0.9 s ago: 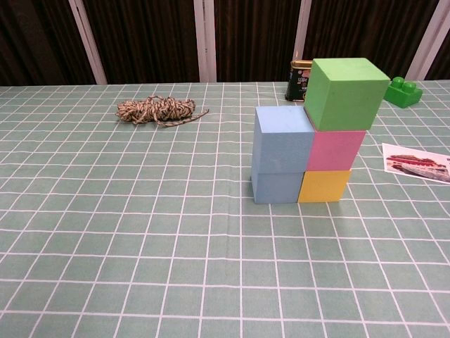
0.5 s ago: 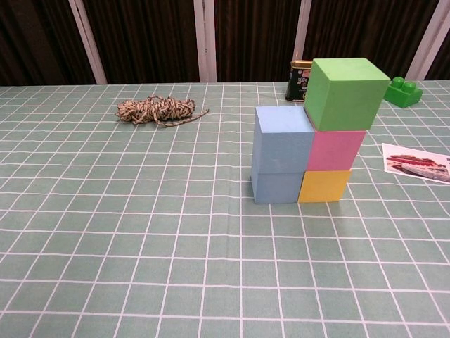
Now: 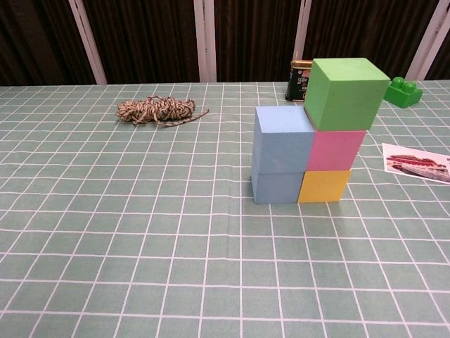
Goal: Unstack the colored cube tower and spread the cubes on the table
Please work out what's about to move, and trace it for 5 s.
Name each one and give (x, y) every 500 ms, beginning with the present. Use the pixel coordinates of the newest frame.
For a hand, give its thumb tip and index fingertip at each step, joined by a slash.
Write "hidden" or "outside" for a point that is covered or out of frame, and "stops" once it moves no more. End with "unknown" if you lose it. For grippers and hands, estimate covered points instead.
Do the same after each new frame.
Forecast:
yellow cube: (321, 175) (321, 175) (321, 175) (321, 175) (320, 175) (322, 173) (344, 158) (400, 112) (418, 92) (440, 99) (449, 108)
pink cube: (332, 139) (332, 139) (332, 139) (332, 139) (332, 139) (333, 137) (352, 124) (398, 82) (359, 126) (376, 140) (376, 140)
green cube: (345, 94) (345, 94) (345, 94) (345, 94) (345, 94) (346, 93) (363, 80) (399, 42) (304, 125) (309, 124) (309, 124)
right robot hand: outside outside outside (351, 197)/(355, 140) (329, 188)/(338, 147) (322, 182)/(329, 150) (343, 166)/(349, 136) (397, 122)/(404, 94) (416, 111)/(419, 74) (436, 113)/(441, 80) outside

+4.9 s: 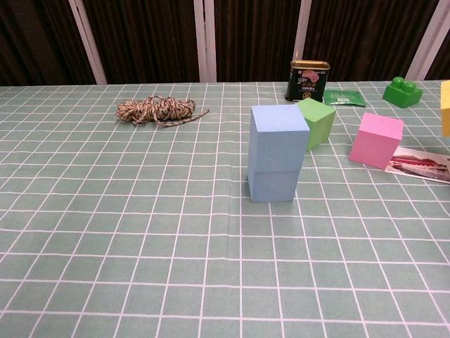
yellow cube: (449, 108) hidden (449, 176) stops
blue cube: (278, 138) (278, 138) (278, 138) (278, 138) (278, 138) (279, 138) (286, 131) (355, 117) (406, 160) (396, 202) (394, 203)
right robot hand: outside outside outside (417, 147)/(399, 78) (357, 152)/(339, 83) (285, 155)/(270, 93) (272, 143)/(265, 101) (342, 126)/(336, 82) (408, 168)/(382, 112) (434, 197)/(389, 116) outside

